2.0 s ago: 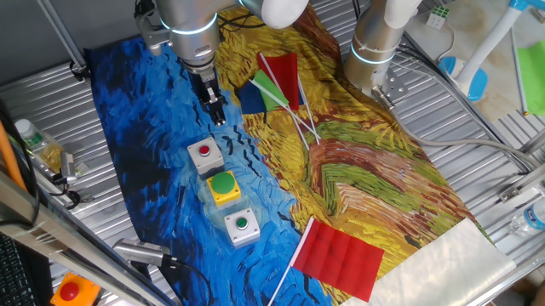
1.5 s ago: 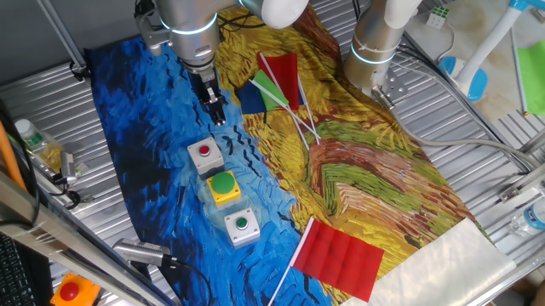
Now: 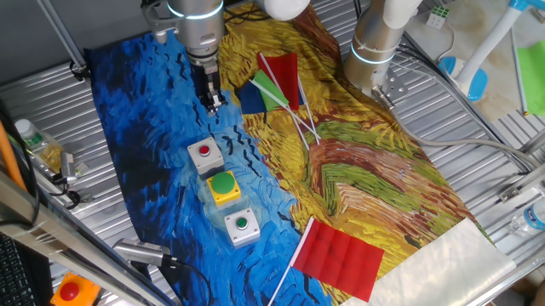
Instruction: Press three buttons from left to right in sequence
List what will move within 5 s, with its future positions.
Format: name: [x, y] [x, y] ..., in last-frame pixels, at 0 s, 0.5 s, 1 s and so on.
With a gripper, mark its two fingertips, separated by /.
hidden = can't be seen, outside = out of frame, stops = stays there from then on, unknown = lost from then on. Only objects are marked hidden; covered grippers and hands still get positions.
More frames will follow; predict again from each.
gripper: [211, 117]/[211, 117] [211, 117]/[211, 117] [211, 116]/[211, 116] [206, 115]/[206, 115] [199, 119]/[199, 119] [199, 118]/[199, 118] [201, 119]/[198, 115] [197, 121]/[194, 116] [191, 127]/[188, 121] [189, 133]/[182, 121] [193, 142]/[179, 120]

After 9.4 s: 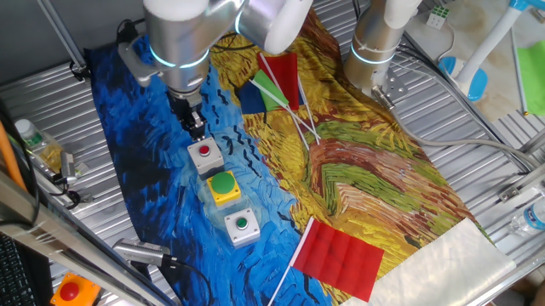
gripper: [195, 140]/[182, 123] [195, 139]/[183, 123] [194, 140]/[183, 124] [194, 139]/[183, 124] [194, 140]/[183, 124] [194, 140]/[183, 124] [194, 140]/[183, 125] [196, 144]/[185, 128] [199, 148]/[188, 133] stops

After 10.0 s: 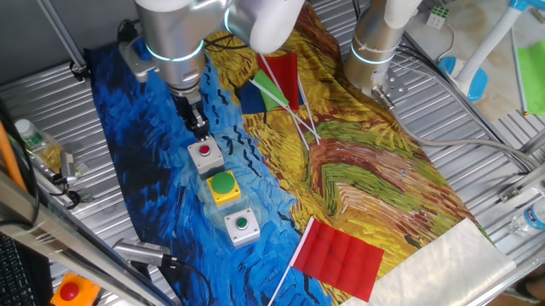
gripper: [200, 142]/[190, 126] [198, 138]/[192, 128] [195, 135]/[195, 135] [194, 137]/[194, 137] [192, 140]/[192, 140] [188, 145]/[188, 145] stops

